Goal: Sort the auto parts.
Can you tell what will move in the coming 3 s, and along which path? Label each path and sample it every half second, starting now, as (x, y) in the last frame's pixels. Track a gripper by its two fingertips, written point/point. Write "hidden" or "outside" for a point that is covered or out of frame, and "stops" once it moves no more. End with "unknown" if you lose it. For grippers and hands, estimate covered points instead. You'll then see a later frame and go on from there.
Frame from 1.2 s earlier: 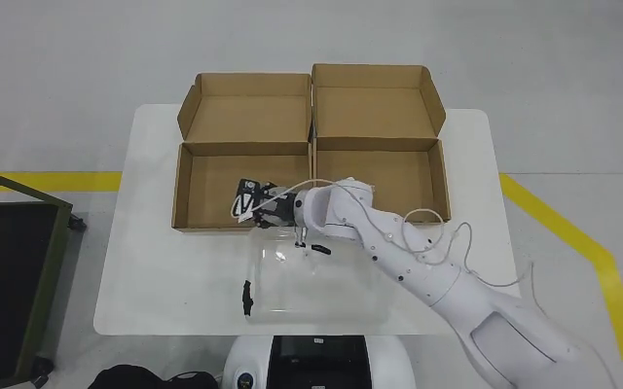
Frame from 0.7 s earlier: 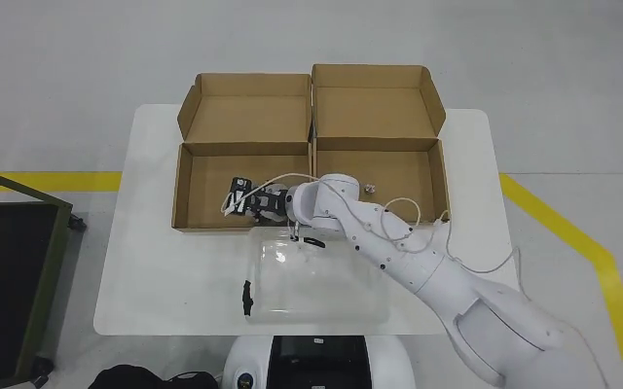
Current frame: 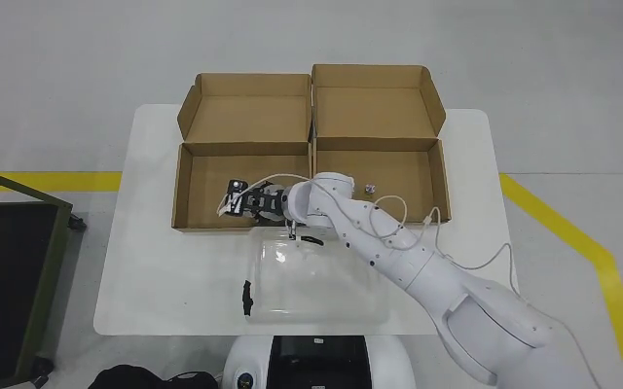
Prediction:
robot's right gripper: (244, 214)/(249, 191) (227, 210)/(234, 176) (243, 231)/(267, 163) (312, 223)/(354, 165) (360, 238)/(412, 193) (384, 237)/(440, 196) (384, 237)/(440, 196)

